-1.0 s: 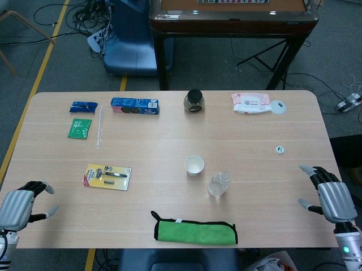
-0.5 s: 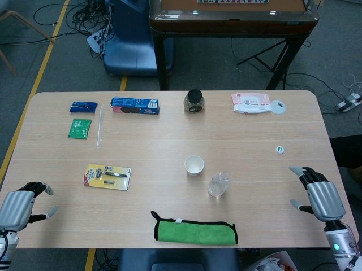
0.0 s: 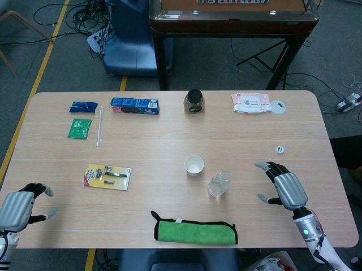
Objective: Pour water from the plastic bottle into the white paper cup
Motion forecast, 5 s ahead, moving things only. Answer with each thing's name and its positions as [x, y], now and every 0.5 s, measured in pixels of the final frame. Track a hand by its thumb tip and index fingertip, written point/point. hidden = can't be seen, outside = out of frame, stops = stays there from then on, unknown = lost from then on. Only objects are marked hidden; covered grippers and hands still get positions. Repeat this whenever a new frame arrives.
clear plastic bottle: [219, 184] [219, 184] [218, 184] [216, 185] [214, 185] [215, 183] [219, 177] [225, 164] [230, 151] [234, 149] [238, 148]
left hand: [57, 208]/[53, 196] [55, 209]/[51, 197] [56, 210]/[51, 197] [56, 210]/[51, 198] [54, 210]/[50, 198] [54, 210]/[49, 198] [53, 209]/[49, 197] [53, 209]/[48, 196] stops
right hand: [259, 195]/[255, 164] [232, 198]/[226, 168] [222, 196]/[217, 166] [215, 196]/[210, 168] [210, 197]/[205, 173] [208, 194]/[206, 176] [212, 187]/[211, 169] [223, 172]/[221, 153] [232, 160]/[229, 142] [236, 157]/[231, 141] [238, 156]/[233, 139]

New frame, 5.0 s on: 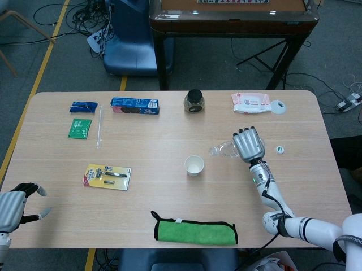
clear plastic bottle: [238, 148] [236, 147] [236, 146] [232, 147] [230, 146] [229, 146] [228, 148] [225, 151] [224, 153] [226, 157] [227, 159]
right hand: [238, 156]/[233, 139] [234, 155]/[228, 141] [233, 155]/[227, 140] [228, 156]/[223, 141] [225, 155]/[219, 140] [225, 155]/[218, 141] [225, 157]/[219, 142] [225, 160]/[220, 144] [223, 163]/[221, 144] [219, 167]/[222, 147] [220, 170]/[222, 149]

